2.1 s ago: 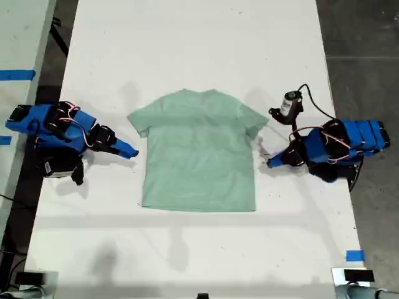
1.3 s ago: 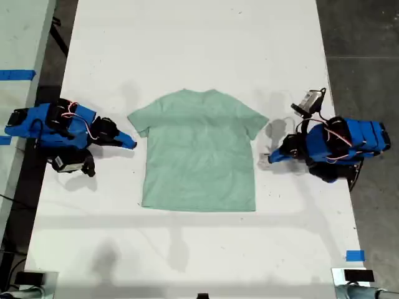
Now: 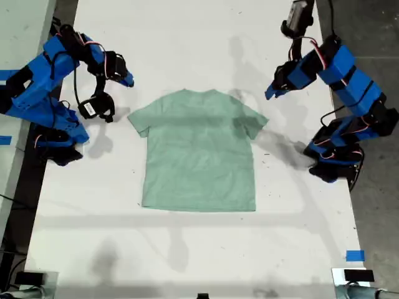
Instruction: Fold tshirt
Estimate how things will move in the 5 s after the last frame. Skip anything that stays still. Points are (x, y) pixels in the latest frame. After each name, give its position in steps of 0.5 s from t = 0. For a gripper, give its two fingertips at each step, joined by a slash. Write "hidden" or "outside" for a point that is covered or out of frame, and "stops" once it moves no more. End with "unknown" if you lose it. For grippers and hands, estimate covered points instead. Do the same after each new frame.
green t-shirt: (199, 150) (199, 150) (201, 149) (210, 146) (211, 143) (211, 143) (210, 144) (209, 144) (208, 144) (203, 142) (197, 140)
robot's left gripper: (130, 84)/(130, 84) (130, 88)/(131, 88) (132, 90)/(133, 90) (133, 93)/(135, 93) (134, 94)/(135, 94) (135, 93)/(136, 93) (132, 95)/(137, 95) (136, 101)/(149, 101) (141, 114)/(153, 115) (133, 97)/(133, 97) (143, 94)/(144, 94)
robot's right gripper: (275, 94)/(270, 94) (272, 103)/(256, 107) (271, 116)/(258, 120) (267, 109)/(267, 109) (248, 87)/(247, 88) (207, 122)/(206, 122) (220, 118)/(201, 125) (237, 113)/(221, 119) (245, 116)/(228, 122) (256, 119)/(240, 123) (259, 119)/(244, 123)

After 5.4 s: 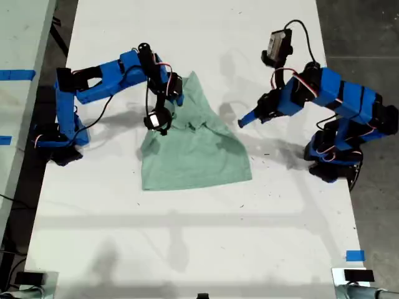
robot's left gripper: (180, 102)/(180, 102) (192, 102)/(203, 103) (170, 99)/(185, 101) (147, 134)/(159, 134) (147, 139)/(159, 139) (145, 140)/(157, 139) (142, 139)/(153, 138) (142, 139)/(153, 138) (142, 139)/(153, 138) (136, 140)/(148, 140) (132, 137)/(145, 137)
robot's right gripper: (260, 120)/(245, 123) (261, 124)/(246, 127) (263, 127)/(247, 131) (261, 140)/(245, 146) (258, 144)/(244, 149) (254, 150)/(244, 154) (249, 148)/(249, 148) (227, 151)/(227, 151) (219, 160)/(206, 167) (230, 145)/(215, 153) (233, 144)/(220, 150)

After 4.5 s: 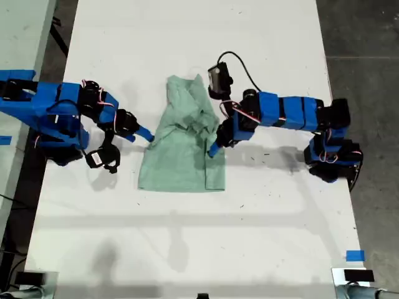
robot's left gripper: (136, 140)/(148, 140) (132, 137)/(145, 137) (142, 149)/(155, 150) (143, 151)/(145, 152) (147, 146)/(148, 146) (169, 154)/(177, 156) (141, 138)/(156, 140) (129, 155)/(142, 155) (126, 166)/(138, 165) (132, 167)/(143, 167) (144, 172)/(152, 175)
robot's right gripper: (230, 145)/(215, 153) (233, 144)/(220, 150) (236, 143)/(223, 150) (241, 145)/(228, 151) (242, 145)/(228, 151) (245, 146)/(232, 152) (246, 147)/(232, 152) (232, 163)/(215, 168) (219, 177)/(201, 179) (214, 181)/(197, 185) (209, 183)/(195, 187)

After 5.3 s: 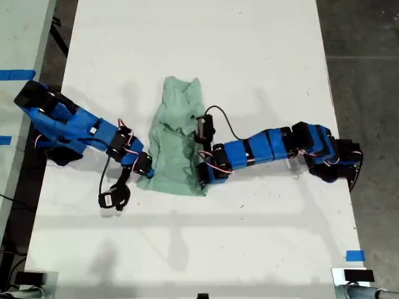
green t-shirt: (177, 140) (178, 159) (180, 144) (180, 133) (180, 126) (179, 124) stops
robot's left gripper: (148, 178)/(149, 178) (153, 196)/(153, 196) (162, 169)/(162, 169) (164, 127)/(164, 127) (158, 102)/(166, 101) (118, 57)/(131, 49) (124, 80)/(127, 78) (136, 133)/(136, 133) (136, 140)/(136, 140) stops
robot's right gripper: (206, 184)/(203, 184) (212, 196)/(212, 196) (204, 166)/(203, 166) (195, 129)/(195, 129) (201, 109)/(195, 111) (247, 63)/(230, 61) (277, 102)/(266, 101) (273, 144)/(273, 144) (228, 127)/(228, 127) (182, 138)/(182, 138) (196, 74)/(196, 74)

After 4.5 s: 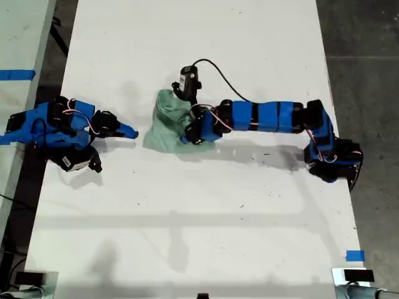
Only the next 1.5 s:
robot's right gripper: (182, 138)/(182, 138) (196, 74)/(196, 74) (236, 100)/(236, 100) (271, 151)/(271, 151)

